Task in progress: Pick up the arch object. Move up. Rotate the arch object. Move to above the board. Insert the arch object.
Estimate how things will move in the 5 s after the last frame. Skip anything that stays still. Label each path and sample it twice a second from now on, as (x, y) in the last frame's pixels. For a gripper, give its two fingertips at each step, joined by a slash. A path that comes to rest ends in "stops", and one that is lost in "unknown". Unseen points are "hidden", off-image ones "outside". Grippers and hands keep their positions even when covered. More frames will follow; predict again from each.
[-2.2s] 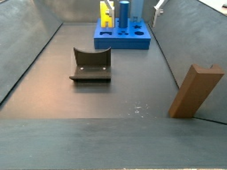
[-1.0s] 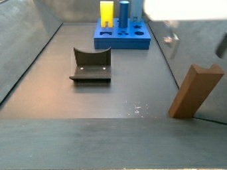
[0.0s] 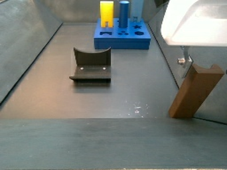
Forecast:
brown arch block: (195, 92) (199, 92) (198, 91) (200, 89) (204, 79) (188, 56) (162, 33) (149, 21) (146, 17) stops
gripper: (185, 75)/(226, 75) (195, 79)/(214, 79) (195, 78)/(213, 78) (196, 78)/(215, 78) (205, 62)/(225, 63) (186, 38)/(205, 39) (156, 12)/(173, 14) outside outside/(158, 0) outside/(158, 1) outside/(156, 1)

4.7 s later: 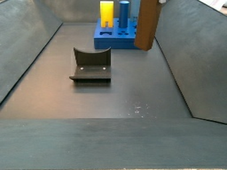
brown arch block: (148, 18) (147, 18) (147, 18) (147, 17) (147, 17) (147, 17) (147, 17) (147, 18) (147, 29) (144, 45) (143, 49)
gripper: outside/(158, 1) outside/(155, 0) outside/(152, 0) outside/(149, 0) outside outside outside outside (156, 12)/(142, 12) (151, 32)/(139, 33) (150, 36)/(138, 36)

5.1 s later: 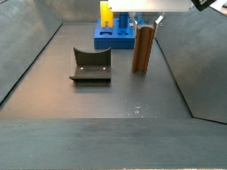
gripper: (150, 36)/(138, 36) (150, 36)/(138, 36) (159, 28)/(131, 28) (163, 15)/(133, 15) (160, 13)/(136, 17) (156, 12)/(140, 19) (151, 11)/(145, 20) (146, 11)/(151, 21) (141, 11)/(156, 21) (137, 11)/(161, 20) (135, 12)/(163, 19)

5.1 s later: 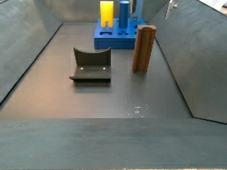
brown arch block: (144, 49) (144, 49) (144, 49) (144, 49) (143, 42) (142, 17) (142, 2) hidden hidden hidden hidden
gripper: (134, 13)/(164, 18) (133, 14)/(164, 17) (133, 22)/(163, 22) (132, 39)/(159, 38) (136, 33)/(148, 34) (137, 6)/(149, 8) outside outside outside outside outside

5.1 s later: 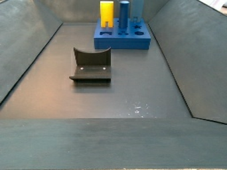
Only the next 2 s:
brown arch block: hidden (114, 0) (107, 2) (107, 9) (107, 15)
gripper: outside outside outside outside (102, 5)/(112, 6)

